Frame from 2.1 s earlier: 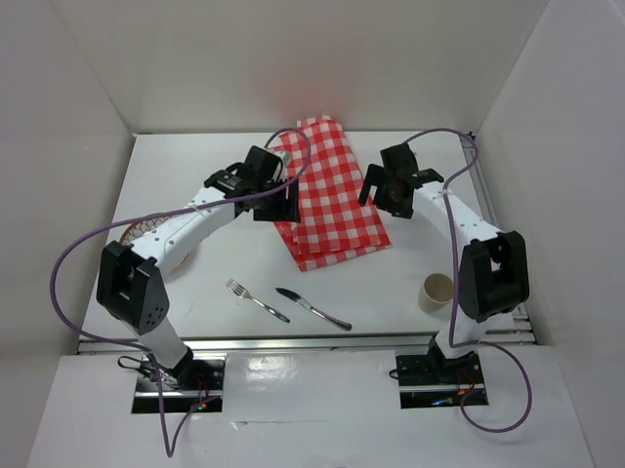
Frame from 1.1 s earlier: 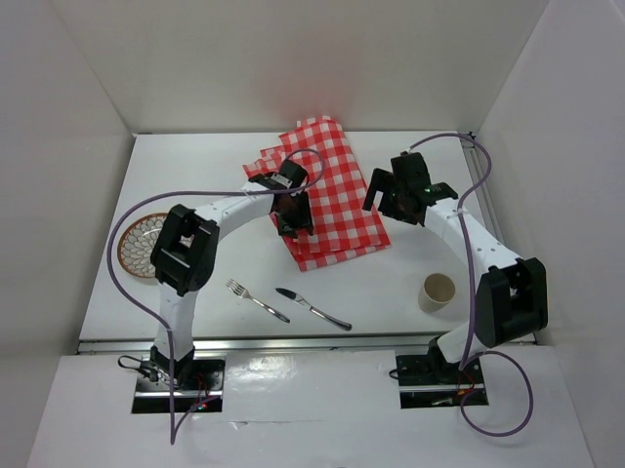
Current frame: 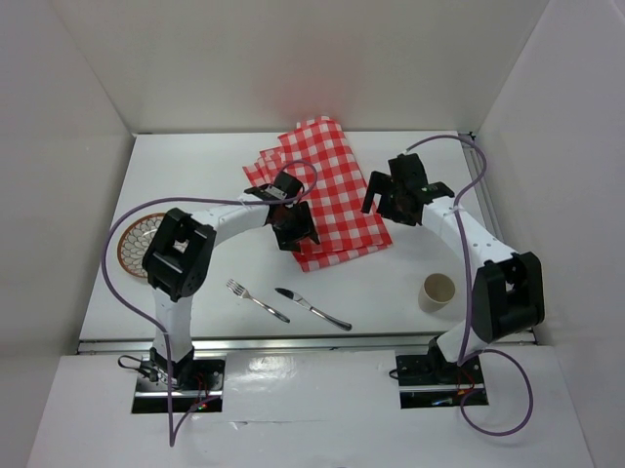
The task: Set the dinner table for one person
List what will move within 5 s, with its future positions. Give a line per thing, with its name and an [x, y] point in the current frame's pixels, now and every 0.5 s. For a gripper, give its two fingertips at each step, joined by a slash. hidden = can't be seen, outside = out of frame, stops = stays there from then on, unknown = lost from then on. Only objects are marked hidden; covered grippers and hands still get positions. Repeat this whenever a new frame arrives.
robot's left gripper: [300, 250]/[318, 242] [297, 239]/[318, 232] [301, 253]/[321, 244] [301, 256]/[323, 246] [299, 257]/[322, 246] [303, 253]/[325, 243] [302, 252]/[322, 242] [305, 241]/[322, 232] [302, 248]/[323, 238] [313, 243]/[313, 243] [329, 182]/[329, 182]
robot's right gripper: [365, 210]/[394, 219] [363, 211]/[393, 220] [364, 213]/[394, 221] [365, 213]/[395, 221] [365, 215]/[395, 223] [366, 216]/[396, 224] [366, 217]/[396, 225] [367, 221]/[397, 229] [369, 238]/[399, 247] [361, 249]/[389, 259] [315, 264]/[339, 277]

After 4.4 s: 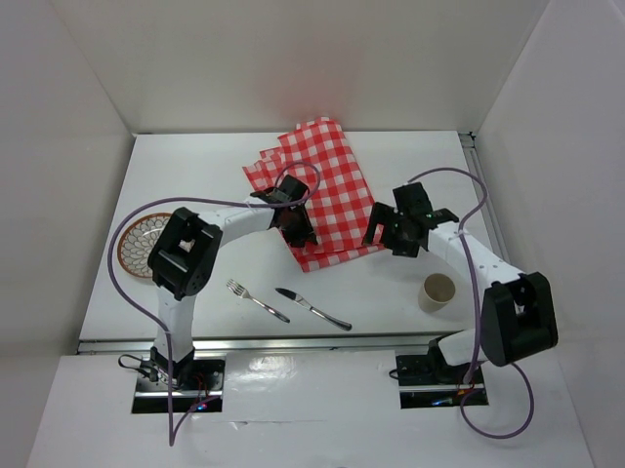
red checkered cloth: [320, 195] [323, 197] [320, 198] [329, 182] [311, 152] [308, 161] [308, 149] [303, 106] [305, 178] [306, 195] [307, 199]
robot's left gripper: [309, 246]/[316, 242] [326, 199]/[326, 199] [327, 177]/[327, 177] [303, 161]/[303, 161] [217, 109]/[217, 109] [194, 95]/[194, 95] [206, 76]/[206, 76] [193, 69]/[193, 69] [196, 196]/[209, 173] [214, 178]/[217, 176] [244, 219]/[244, 219]
robot's right gripper: [364, 243]/[393, 252] [318, 265]/[344, 277] [307, 252]/[323, 266] [344, 232]/[344, 232] [395, 152]/[395, 152] [404, 115]/[404, 115] [398, 85]/[398, 85] [394, 71]/[394, 71] [375, 190]/[405, 185] [377, 194]/[378, 194] [359, 240]/[359, 240]

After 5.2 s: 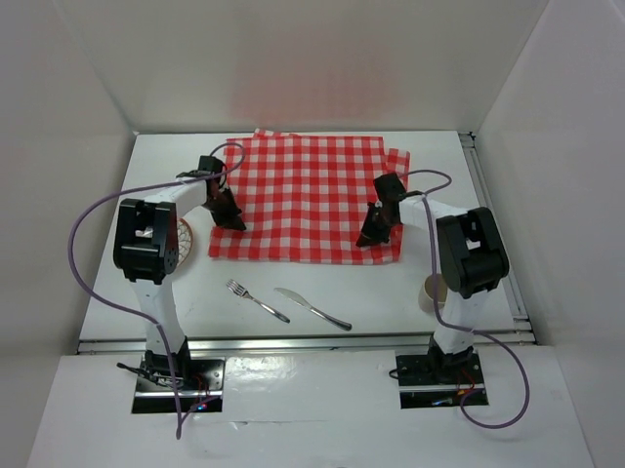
red checkered cloth: [307, 199] [307, 212] stops
flower-patterned plate: [155, 245] [155, 245] [155, 245] [155, 245] [155, 245] [155, 245] [155, 245] [153, 252] [154, 250] [199, 208] [284, 144]
robot's left gripper: [243, 228]/[243, 228] [239, 247]/[239, 247] [232, 251]/[232, 251] [184, 202]/[198, 191] [149, 219]/[168, 199] [147, 188]/[169, 167] [156, 199]/[178, 178] [158, 205]/[180, 186] [160, 202]/[182, 183] [159, 182]/[181, 164] [163, 190]/[185, 172]
robot's right gripper: [358, 244]/[359, 245] [362, 256]/[364, 257] [370, 265]/[372, 266] [350, 201]/[371, 207] [264, 220]/[286, 220] [192, 239]/[211, 238] [183, 244]/[198, 244] [181, 251]/[183, 251] [182, 249]/[183, 249] [197, 205]/[199, 205] [306, 149]/[308, 150]

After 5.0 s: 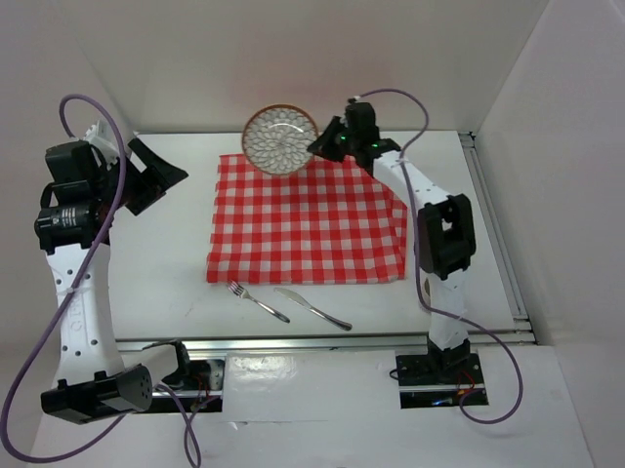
flower-patterned plate: [280, 139] [312, 187] [306, 202] [305, 208] [305, 215] stops
beige cup: [436, 292] [436, 292] [436, 292] [436, 292] [436, 292] [436, 292] [436, 292] [436, 292] [432, 256] [414, 200] [379, 175]
robot's left gripper: [164, 190]/[185, 172] [170, 204]/[190, 186] [171, 206]/[191, 188] [172, 209]/[192, 190] [172, 209]/[193, 191] [211, 212]/[237, 200] [235, 221]/[261, 214] stops
robot's right gripper: [307, 149]/[308, 150] [337, 205]/[339, 206] [333, 209]/[334, 210] [329, 217]/[330, 217] [320, 208]/[341, 221] [378, 158]/[406, 174] [419, 250]/[441, 269] [416, 275]/[432, 291] [430, 266]/[430, 266] [387, 158]/[387, 158] [361, 165]/[361, 165]

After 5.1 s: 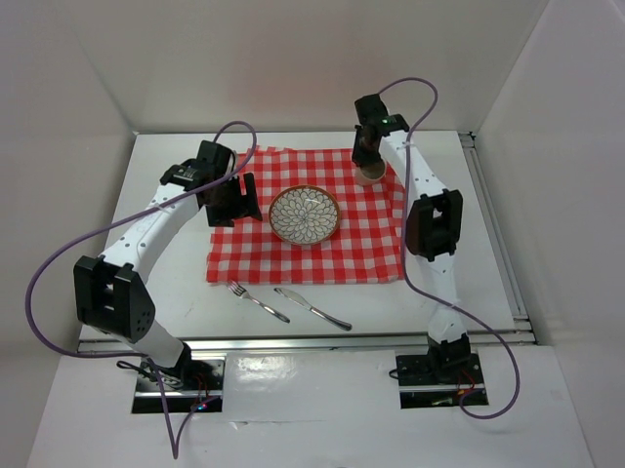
metal table knife: [313, 309] [313, 309] [313, 309] [313, 309] [313, 309] [313, 309] [313, 310] [313, 308] [313, 303] [318, 270] [358, 229]
robot's left gripper: [233, 224]/[260, 218] [232, 224]/[260, 218] [231, 225]/[259, 219] [221, 228]/[250, 220] [212, 233]/[240, 222] [207, 233]/[235, 220] [209, 234]/[237, 222] [210, 233]/[237, 221] [211, 234]/[239, 221] [209, 234]/[236, 222] [237, 279]/[262, 269]
robot's right gripper: [359, 166]/[359, 166] [348, 166]/[361, 168] [339, 147]/[364, 151] [345, 158]/[371, 158] [324, 298]/[341, 290] [315, 321]/[331, 309] [311, 314]/[317, 309] [313, 313]/[316, 310] [315, 307]/[318, 303] [319, 262]/[322, 260] [357, 231]/[361, 231]

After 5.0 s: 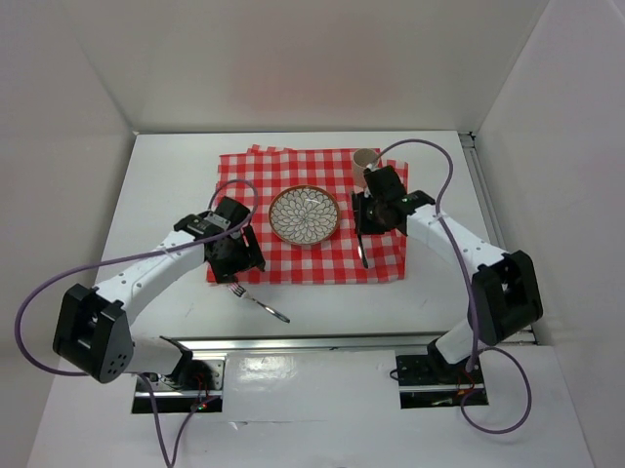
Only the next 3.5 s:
metal fork: [258, 301] [258, 301] [258, 301] [258, 303] [257, 304] [246, 274] [244, 247] [248, 228]
robot's left gripper: [237, 280]/[262, 269] [254, 293]/[277, 281] [258, 303]/[280, 291] [259, 313]/[277, 300] [264, 312]/[266, 310] [248, 293]/[251, 291] [249, 226]/[252, 226] [246, 236]/[248, 236]
robot's right gripper: [357, 231]/[361, 231] [362, 235]/[366, 236] [358, 227]/[372, 229] [364, 211]/[379, 213] [368, 224]/[384, 225] [369, 226]/[384, 227] [370, 225]/[385, 226] [376, 227]/[391, 228]

